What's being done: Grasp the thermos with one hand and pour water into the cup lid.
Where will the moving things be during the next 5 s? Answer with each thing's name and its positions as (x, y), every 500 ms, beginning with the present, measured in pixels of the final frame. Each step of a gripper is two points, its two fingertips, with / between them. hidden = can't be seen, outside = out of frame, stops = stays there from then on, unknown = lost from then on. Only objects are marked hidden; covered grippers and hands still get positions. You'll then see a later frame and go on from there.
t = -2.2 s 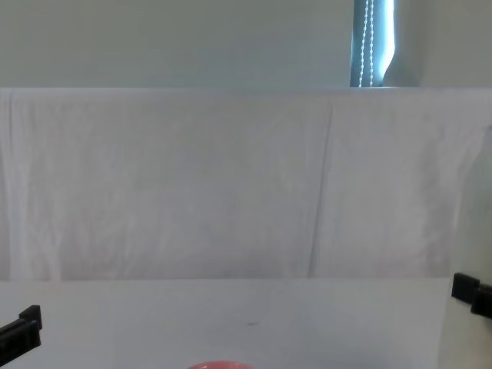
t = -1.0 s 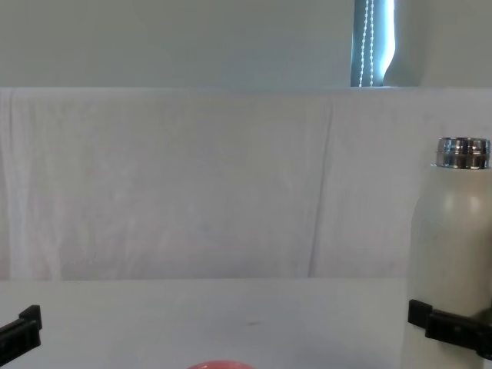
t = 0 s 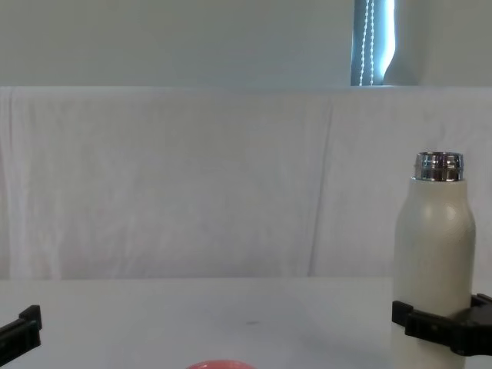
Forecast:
white thermos with steel neck: (434, 267) (429, 266) (426, 267) stops

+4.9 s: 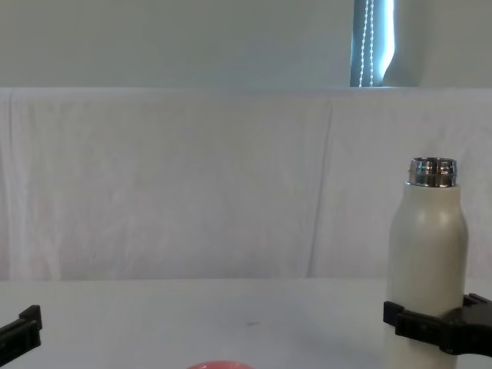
robot's right gripper: (382, 303)/(432, 294) (382, 303)/(432, 294) (382, 303)/(432, 294) (383, 305)/(433, 295) (384, 304)/(434, 294) (396, 304)/(447, 294) (406, 308)/(457, 297) (419, 313)/(471, 301) (439, 309)/outside (437, 312)/outside (407, 331)/(465, 310)

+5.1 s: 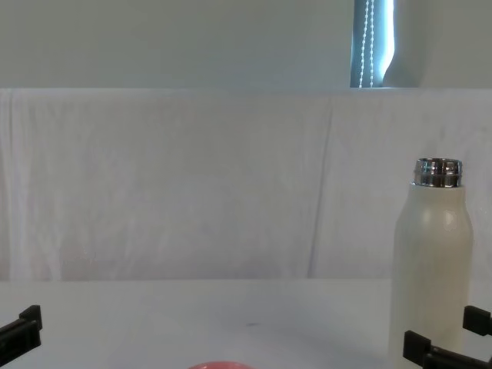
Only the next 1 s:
robot's right gripper: (402, 331)/(460, 311) (395, 324)/(453, 306) (396, 325)/(454, 306)

